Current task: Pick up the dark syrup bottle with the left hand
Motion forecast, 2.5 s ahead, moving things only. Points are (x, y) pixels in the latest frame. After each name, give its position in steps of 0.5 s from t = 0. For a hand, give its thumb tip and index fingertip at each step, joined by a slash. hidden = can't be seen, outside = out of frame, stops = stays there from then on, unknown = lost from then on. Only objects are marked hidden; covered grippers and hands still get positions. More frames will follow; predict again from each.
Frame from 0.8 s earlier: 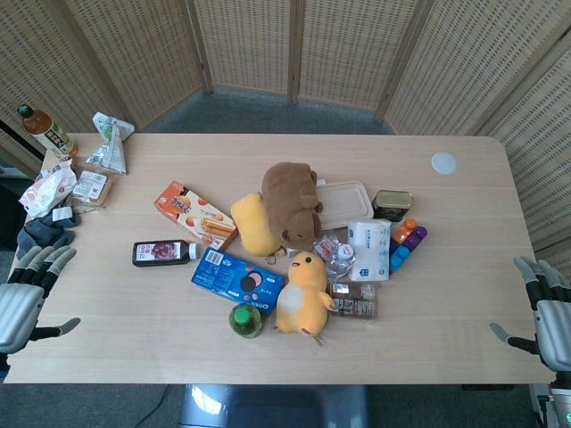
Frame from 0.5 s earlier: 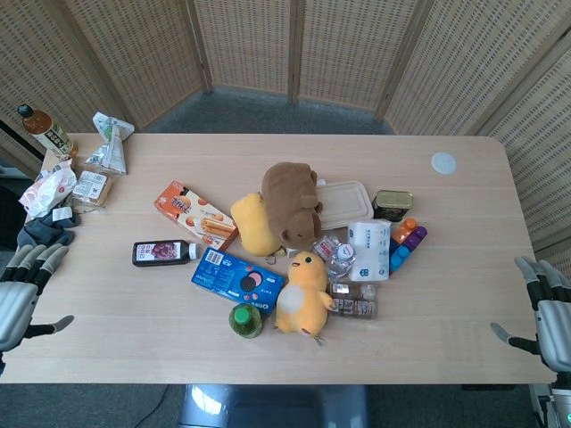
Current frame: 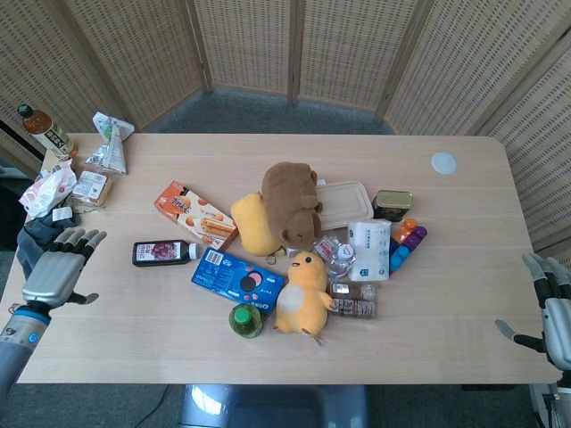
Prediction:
dark syrup bottle: (166, 253) (166, 253) (166, 253) (170, 252) (177, 247) (187, 232)
left robot hand: (98, 295)/(106, 233) (133, 281)/(140, 224) (153, 277)/(159, 224) (158, 273)/(161, 229) (164, 266)/(166, 228) (175, 251)/(177, 210)
right robot hand: (496, 321)/(524, 254) (499, 319)/(528, 253) (501, 318)/(533, 251) stops

